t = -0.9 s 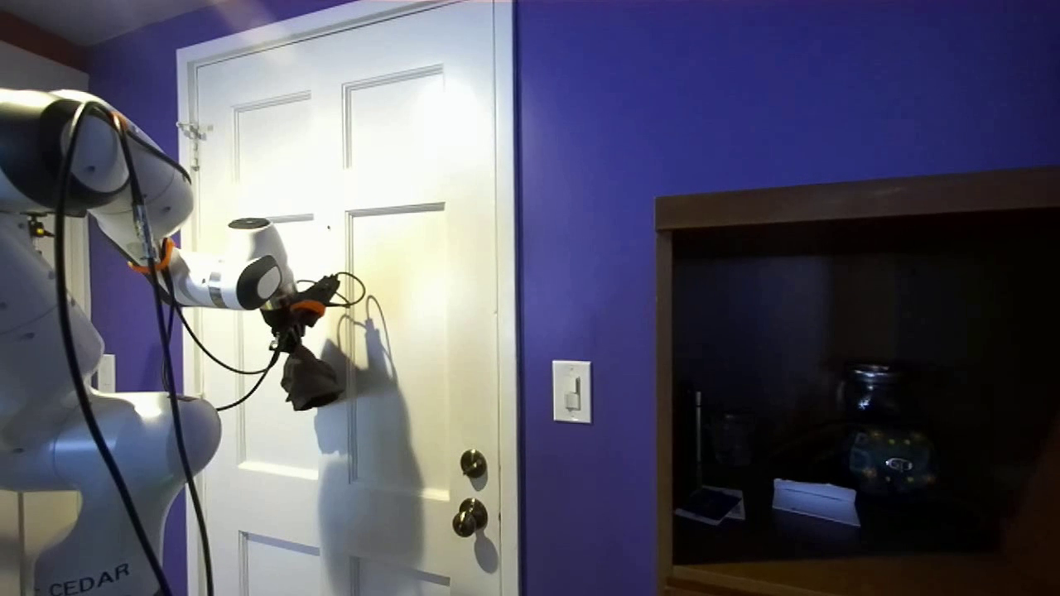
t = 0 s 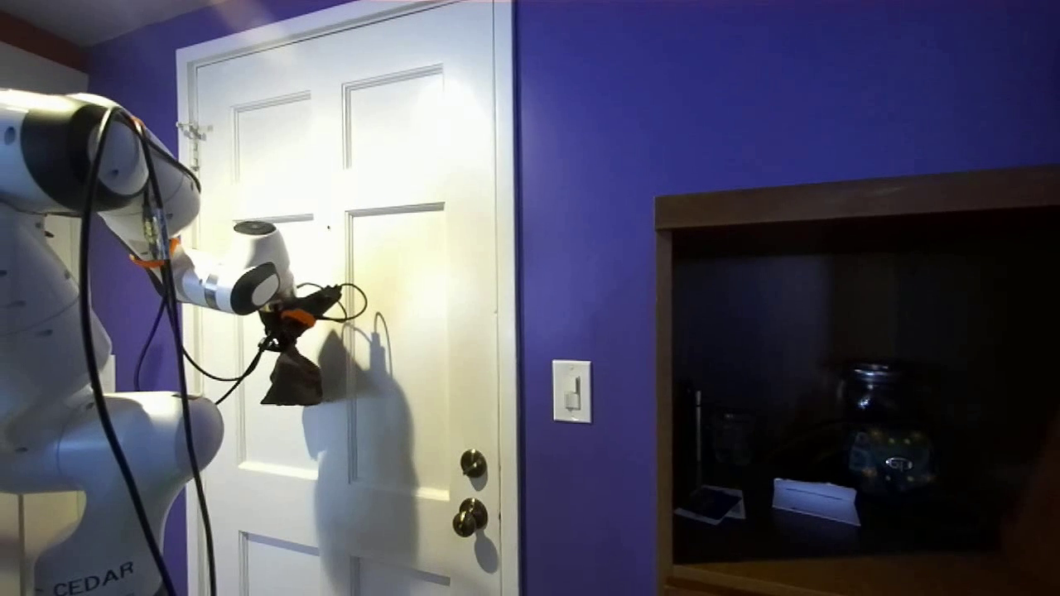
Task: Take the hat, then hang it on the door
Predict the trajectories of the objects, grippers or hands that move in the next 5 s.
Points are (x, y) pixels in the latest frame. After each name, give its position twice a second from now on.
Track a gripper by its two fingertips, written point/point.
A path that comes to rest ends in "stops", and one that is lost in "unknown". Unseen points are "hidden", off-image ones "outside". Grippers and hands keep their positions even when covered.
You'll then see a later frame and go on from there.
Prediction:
dark flat cap: (293, 381) (285, 382) (270, 384) (278, 387) (283, 380) (295, 372) (310, 364) (316, 371) (320, 380) (320, 390) (313, 411)
gripper: (291, 353)/(290, 354) (287, 355)/(286, 356) (273, 356)/(272, 357) (281, 361)/(280, 362) (282, 355)/(281, 356) (289, 349)/(289, 350) (302, 337)/(301, 338) (311, 341)/(311, 341) (310, 354)/(309, 355) (309, 365)/(309, 366) (308, 373)/(307, 375)

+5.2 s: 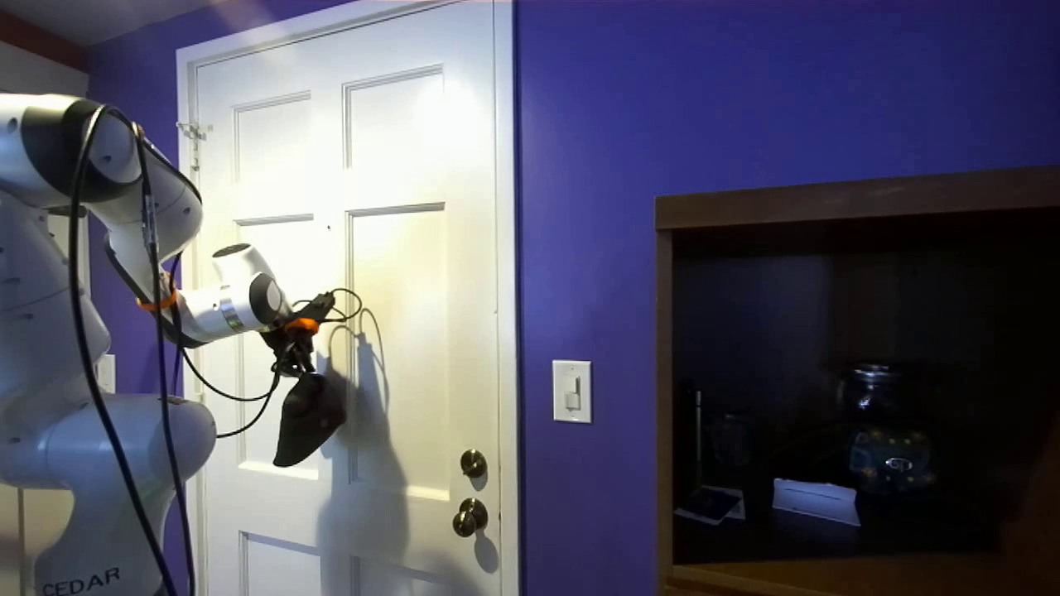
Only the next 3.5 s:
dark flat cap: (310, 419) (310, 440) (310, 454) stops
gripper: (310, 370)/(305, 378) (313, 361)/(299, 383) (311, 358)/(293, 384) (302, 354)/(280, 380) (288, 357)/(255, 378) (287, 356)/(245, 371) (296, 340)/(250, 354) (301, 320)/(254, 334)

